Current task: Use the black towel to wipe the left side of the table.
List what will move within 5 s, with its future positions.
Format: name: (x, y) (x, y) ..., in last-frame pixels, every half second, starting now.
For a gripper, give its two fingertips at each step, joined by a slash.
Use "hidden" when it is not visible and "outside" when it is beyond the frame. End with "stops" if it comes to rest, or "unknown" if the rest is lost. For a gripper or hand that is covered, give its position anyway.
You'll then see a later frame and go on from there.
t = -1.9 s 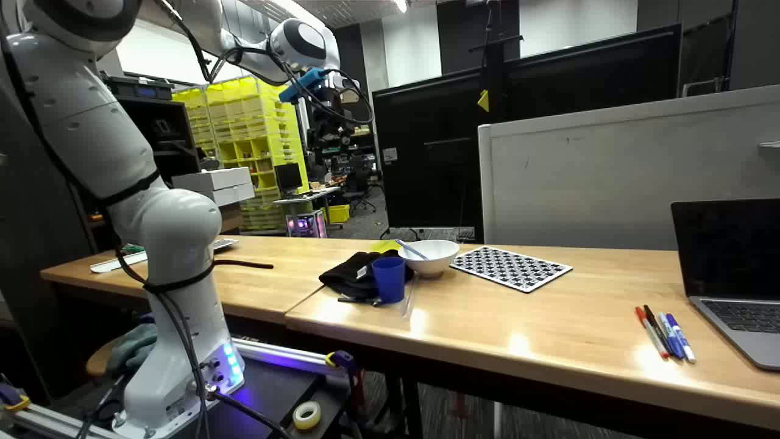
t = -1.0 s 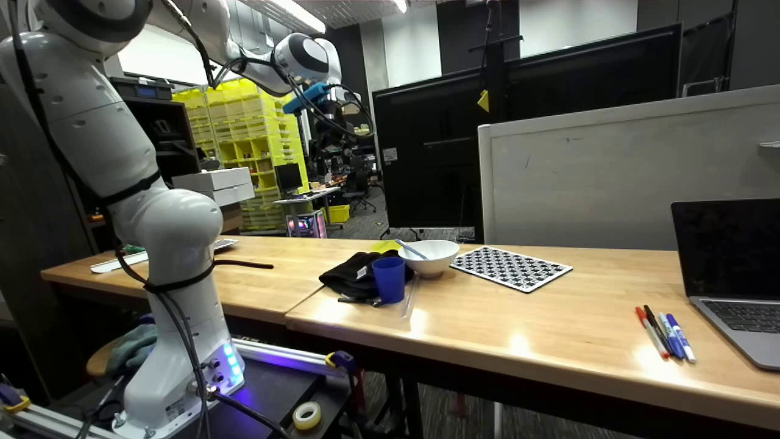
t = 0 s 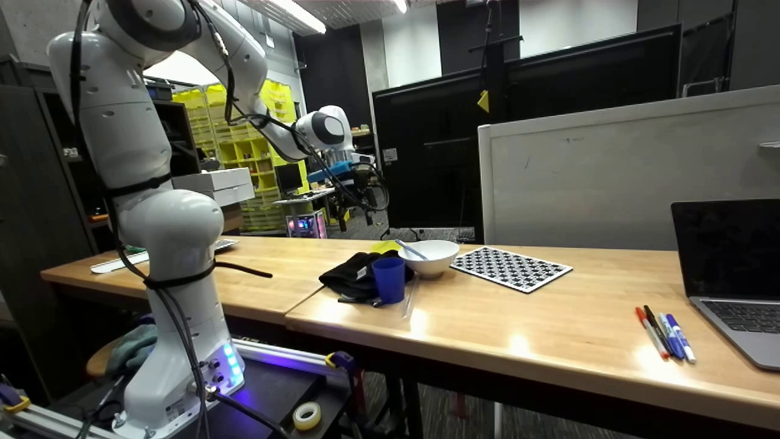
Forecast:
black towel: (362, 276) (362, 277) (362, 278) (364, 276) (356, 273) (346, 269) (336, 266) (316, 264) (301, 263) (287, 262) (280, 261)
gripper: (369, 225)/(345, 231) (380, 250)/(355, 255) (384, 266)/(359, 271) (380, 266)/(365, 269) (376, 266)/(372, 267) (366, 264)/(363, 264) (341, 261)/(339, 261) (321, 257)/(319, 258) (303, 257)/(301, 257) (293, 257)/(291, 257) (285, 256)/(282, 256)

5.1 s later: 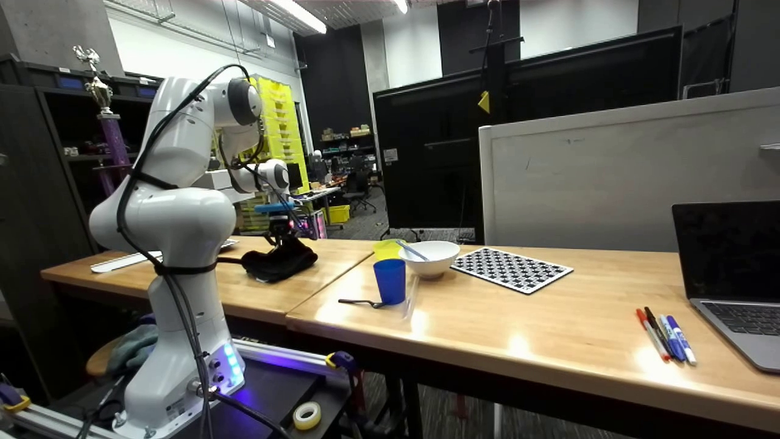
black towel: (279, 261) (275, 260) (272, 260) (256, 261) (235, 262) (217, 261) (206, 261) (199, 261) stops
gripper: (284, 256)/(281, 256) (277, 255)/(275, 255) (276, 252)/(274, 252) (260, 256)/(257, 256) (235, 257)/(232, 257) (217, 257)/(215, 256) (208, 254)/(205, 254) (204, 250)/(201, 250) stops

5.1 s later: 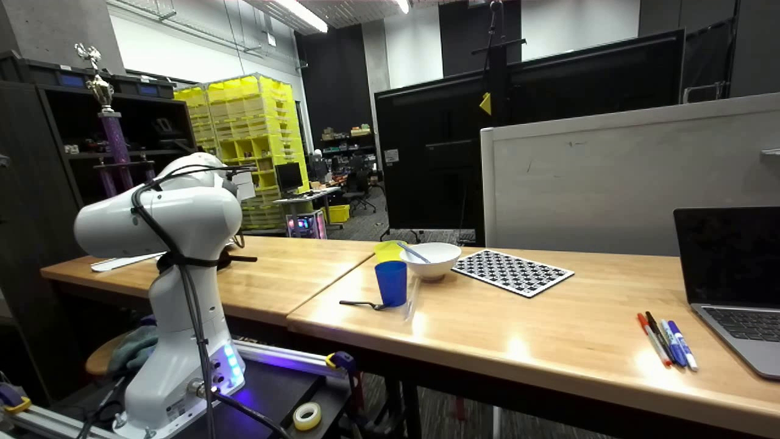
black towel: (194, 261) (198, 260) (203, 258) (210, 257) (220, 256) (234, 254) (247, 252) (269, 250) (280, 250) stops
gripper: (200, 249)/(198, 249) (208, 249)/(205, 248) (211, 249)/(209, 249) (220, 248)/(217, 248) (228, 246)/(225, 247) (241, 243)/(238, 244) (258, 240)/(256, 241) (278, 238)/(276, 238) (292, 241)/(290, 241) (295, 242)/(293, 242) (298, 243)/(296, 243)

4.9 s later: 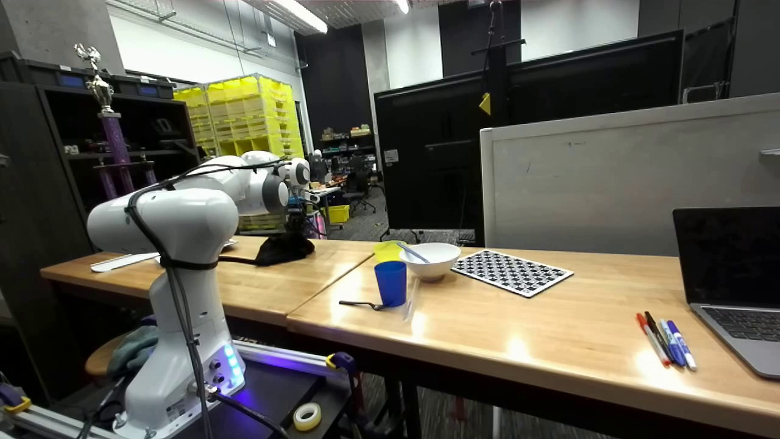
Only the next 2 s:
gripper: (297, 243)/(295, 243) (299, 243)/(297, 243) (303, 242)/(294, 242) (306, 232)/(291, 233) (302, 214)/(286, 217)

